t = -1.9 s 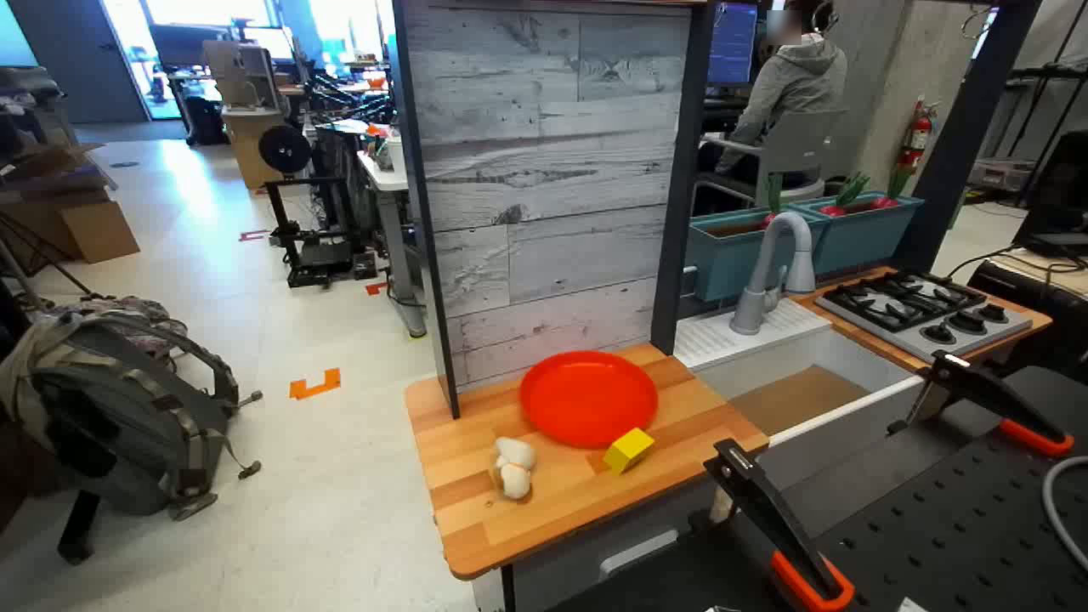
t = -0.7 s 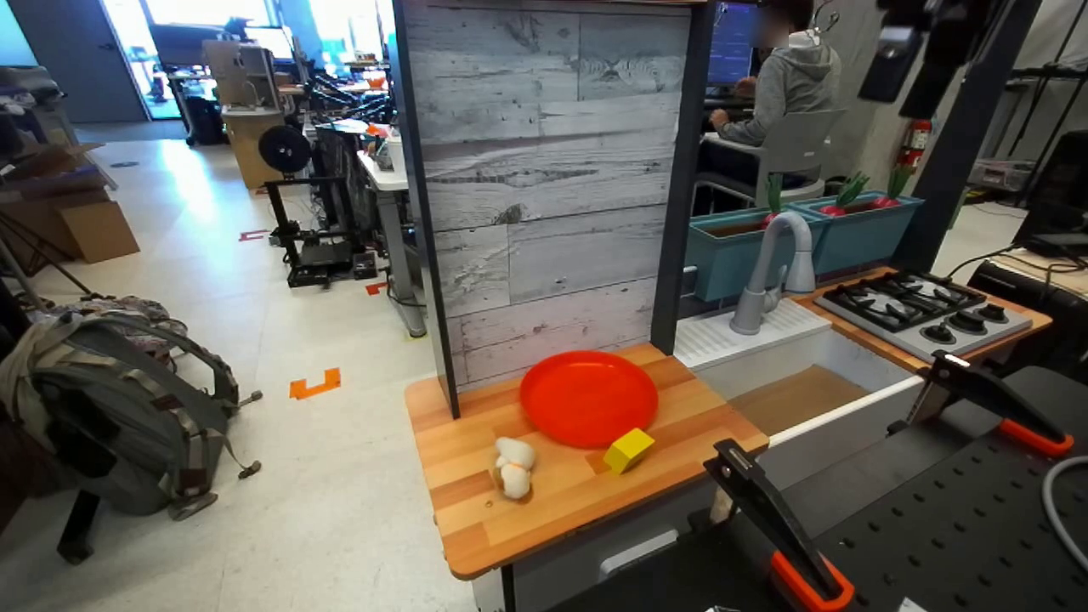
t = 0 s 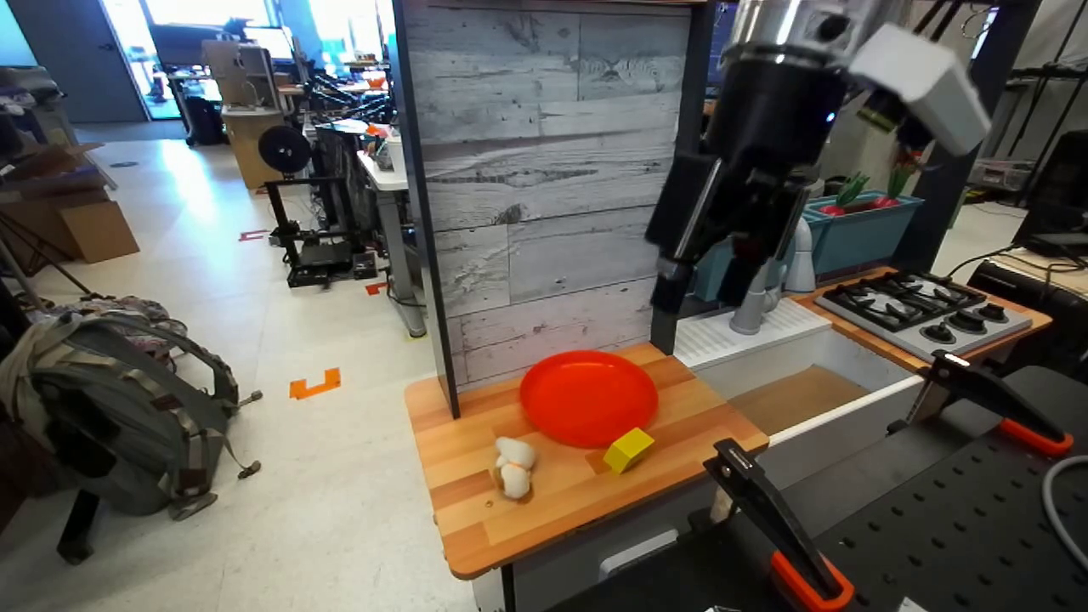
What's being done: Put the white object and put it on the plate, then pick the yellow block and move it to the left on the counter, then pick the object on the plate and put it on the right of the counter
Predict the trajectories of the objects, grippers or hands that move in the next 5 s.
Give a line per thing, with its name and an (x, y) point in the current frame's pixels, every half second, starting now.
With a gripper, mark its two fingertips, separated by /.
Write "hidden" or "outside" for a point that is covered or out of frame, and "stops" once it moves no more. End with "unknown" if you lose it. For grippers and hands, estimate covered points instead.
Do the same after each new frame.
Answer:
white plush toy: (513, 466) (513, 466) (513, 466) (513, 466) (513, 466) (523, 421) (554, 377) (601, 354) (609, 368) (601, 387) (597, 392)
gripper: (729, 303)/(670, 311) (610, 389)/(543, 404) (576, 449)/(513, 471) (547, 472)/(496, 492) (522, 479)/(505, 486) (502, 465)/(491, 469) (563, 382)/(553, 383) (611, 370)/(602, 371) (618, 381)/(608, 383) (612, 400)/(592, 404) (620, 386)/(570, 398)

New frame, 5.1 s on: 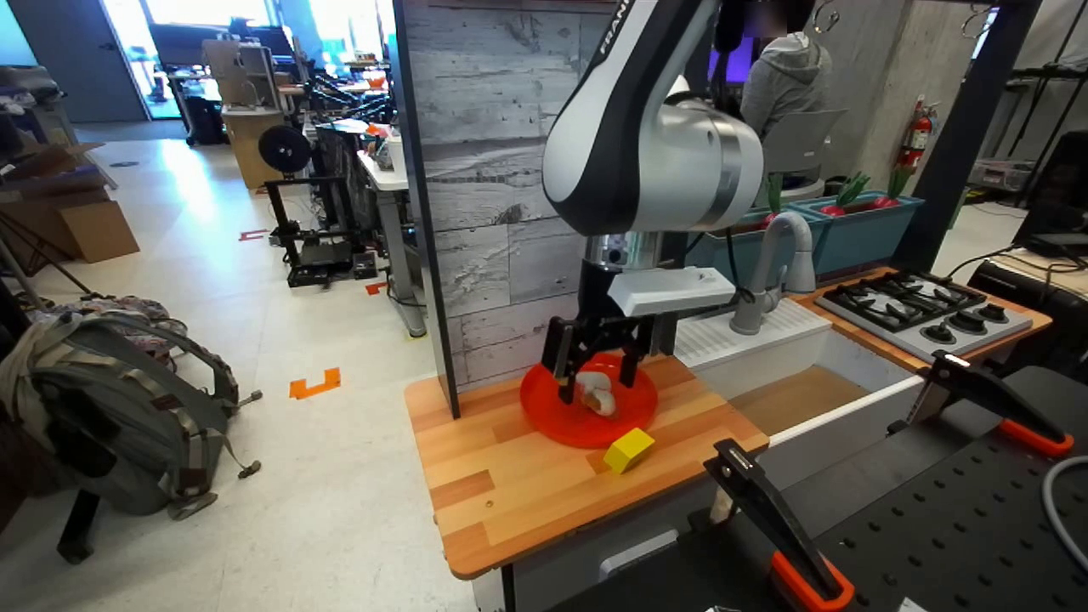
yellow block: (629, 450) (629, 450) (629, 450) (629, 450) (628, 450) (628, 450) (619, 450) (586, 428) (547, 425) (522, 438) (496, 452)
gripper: (624, 385)/(569, 401) (654, 407)/(603, 439) (677, 415)/(636, 459) (665, 416)/(626, 461) (662, 438)/(632, 474) (656, 446)/(636, 469) (645, 447)/(626, 470) (612, 425)/(590, 449) (575, 423)/(552, 447) (539, 434)/(515, 458) (522, 451)/(498, 474)

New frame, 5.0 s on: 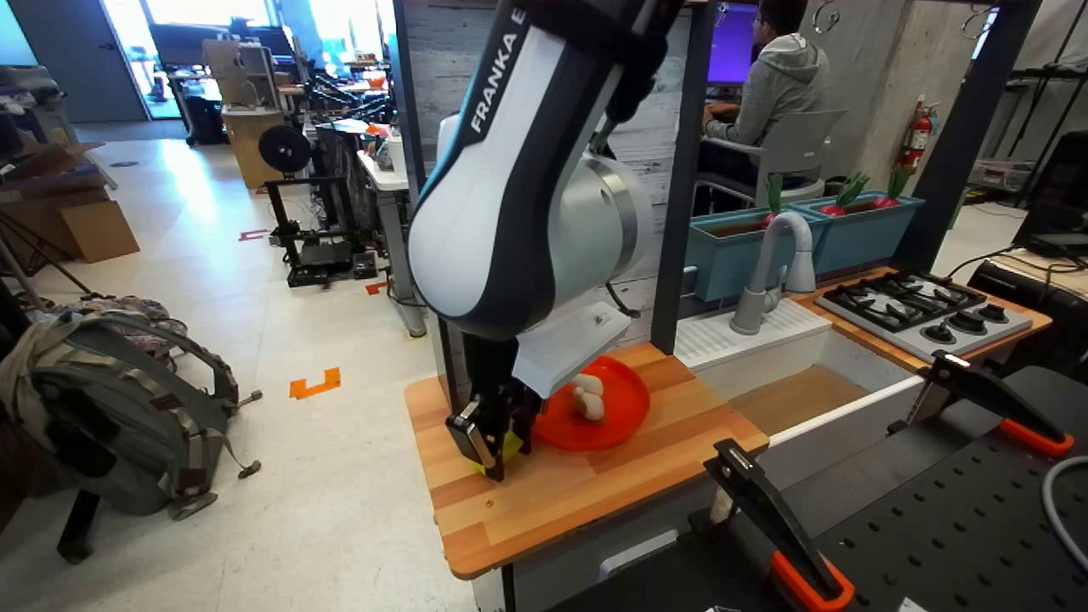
white plush toy: (587, 396) (587, 396) (587, 396) (587, 396) (587, 396) (587, 396) (589, 385) (613, 376) (669, 373) (699, 384) (700, 397)
gripper: (522, 451)/(498, 474) (516, 425)/(468, 468) (547, 377)/(499, 417) (611, 358)/(564, 386) (627, 367)/(580, 393) (620, 394)/(584, 415) (599, 398)/(589, 403) (610, 377)/(603, 380) (683, 379)/(676, 381) (707, 396)/(700, 398) (709, 407)/(698, 411)

